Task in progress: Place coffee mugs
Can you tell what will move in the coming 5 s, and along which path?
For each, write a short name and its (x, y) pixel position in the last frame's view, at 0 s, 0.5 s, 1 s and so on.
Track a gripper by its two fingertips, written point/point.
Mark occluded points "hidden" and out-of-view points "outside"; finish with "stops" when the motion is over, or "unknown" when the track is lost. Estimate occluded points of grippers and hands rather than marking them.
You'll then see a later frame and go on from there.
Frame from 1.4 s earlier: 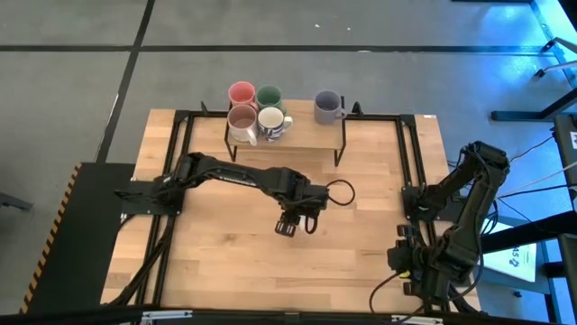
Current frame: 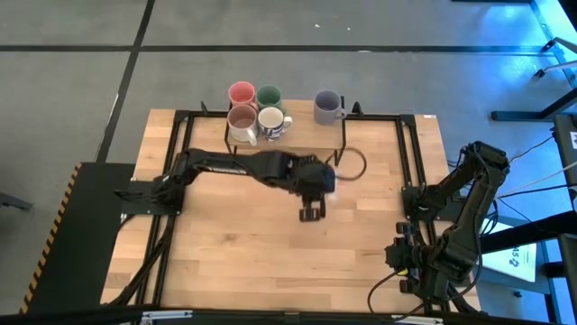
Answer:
white mug with green interior: (317, 183) hidden hidden hidden hidden hidden (319, 131) stops
robot's left gripper: (321, 194)/(321, 195) (322, 147)/(322, 148) (316, 141)/(316, 142) (317, 142)/(317, 143) (317, 142)/(318, 144) (321, 139)/(322, 144) (324, 132)/(325, 141) (312, 145)/(313, 156) (233, 151)/(233, 163) (220, 174)/(218, 184) (221, 198)/(217, 205)
robot's right gripper: (386, 262)/(386, 252) (387, 263)/(386, 253) (388, 262)/(387, 251) (388, 261)/(387, 251) (388, 262)/(388, 251) (388, 262)/(388, 251) (384, 259)/(384, 248) (375, 230)/(375, 219) (413, 149)/(416, 136) (400, 178)/(399, 167) (384, 210)/(383, 199)

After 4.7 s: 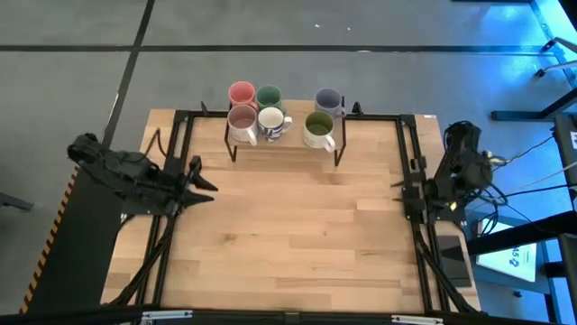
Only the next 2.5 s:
robot's right gripper: (393, 199)/(392, 188) (379, 215)/(378, 205) stops

